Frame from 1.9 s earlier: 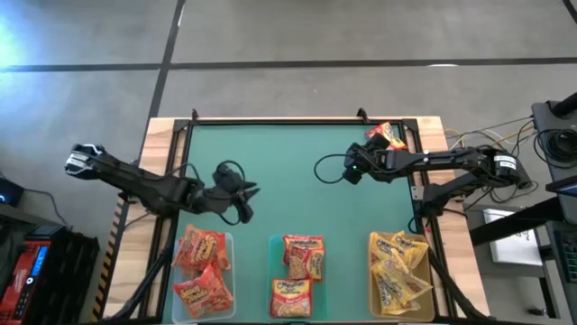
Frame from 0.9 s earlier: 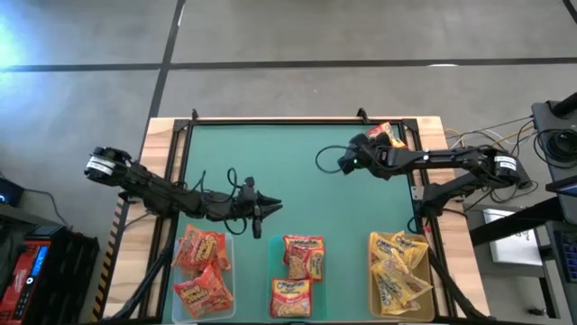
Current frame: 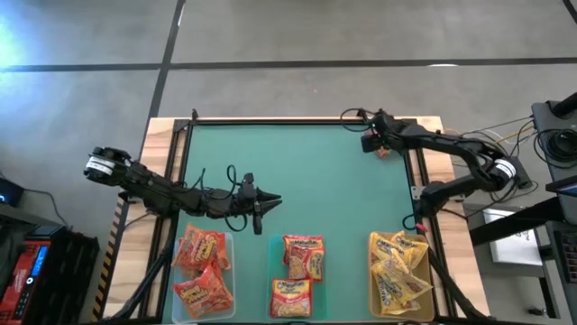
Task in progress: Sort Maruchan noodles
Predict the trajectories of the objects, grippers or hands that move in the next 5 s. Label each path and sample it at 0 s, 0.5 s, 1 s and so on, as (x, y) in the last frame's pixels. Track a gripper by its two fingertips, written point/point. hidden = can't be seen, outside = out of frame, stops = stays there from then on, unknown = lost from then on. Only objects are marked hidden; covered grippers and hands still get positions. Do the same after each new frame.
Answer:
red Maruchan noodle packet: (385, 142) (381, 143) (352, 159) (325, 185) stops
robot's left gripper: (281, 198)/(282, 200) (281, 195)/(282, 198) (282, 194)/(282, 197) (281, 186)/(282, 189) (297, 189)/(298, 191) (310, 177)/(311, 178) (314, 177)/(315, 179) (315, 172)/(317, 176) (312, 176)/(315, 179) (310, 184)/(313, 188) (307, 188)/(310, 192)
robot's right gripper: (378, 140)/(388, 138) (376, 146)/(386, 143) (345, 168)/(352, 164) (332, 171)/(337, 167) (338, 190)/(344, 185) (338, 188)/(345, 182) (339, 190)/(345, 183) (338, 193)/(345, 186) (339, 194)/(345, 187) (342, 188)/(347, 180) (345, 186)/(351, 178)

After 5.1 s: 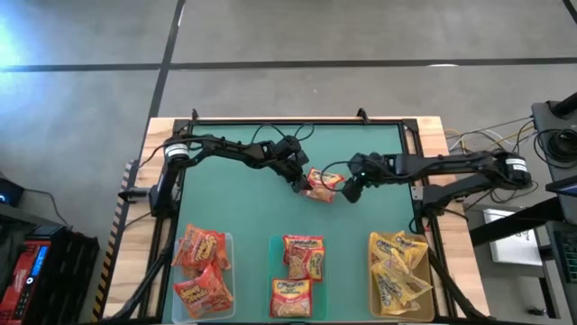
red Maruchan noodle packet: (323, 185) (321, 185) (321, 185) (322, 185) (322, 185) (322, 185) (321, 185) (317, 197) (314, 209) (308, 230) (304, 244)
robot's left gripper: (307, 188)/(310, 192) (306, 188)/(309, 193) (306, 188)/(308, 194) (306, 188)/(308, 194) (307, 188)/(308, 193) (307, 188)/(308, 193) (307, 189)/(308, 194) (296, 181)/(297, 187) (277, 175)/(280, 181) (265, 158)/(269, 164) (249, 158)/(253, 162)
robot's right gripper: (345, 183)/(351, 176) (343, 185)/(350, 181) (329, 182)/(336, 182) (329, 185)/(336, 185) (322, 188)/(329, 188) (321, 189)/(328, 188) (322, 188)/(327, 187) (324, 188)/(328, 186) (321, 198)/(323, 195) (318, 229)/(317, 223) (309, 266)/(306, 260)

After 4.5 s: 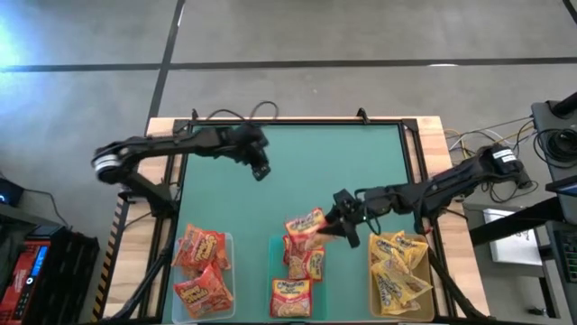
red Maruchan noodle packet: (308, 230) (304, 244) (300, 258) (296, 272) stops
robot's left gripper: (265, 158)/(269, 164) (249, 158)/(253, 162) (244, 157)/(247, 161) (235, 155)/(237, 160) (224, 156)/(226, 162) (225, 162)/(226, 166) (228, 164)/(229, 169) stops
robot's right gripper: (318, 229)/(317, 223) (309, 266)/(306, 260) (299, 278)/(298, 271) (304, 274)/(303, 262) (323, 238)/(325, 226) (334, 225)/(336, 215) (337, 217)/(339, 208) (342, 212)/(345, 203) (350, 210)/(351, 200) (355, 207)/(356, 196) (360, 205)/(361, 194)

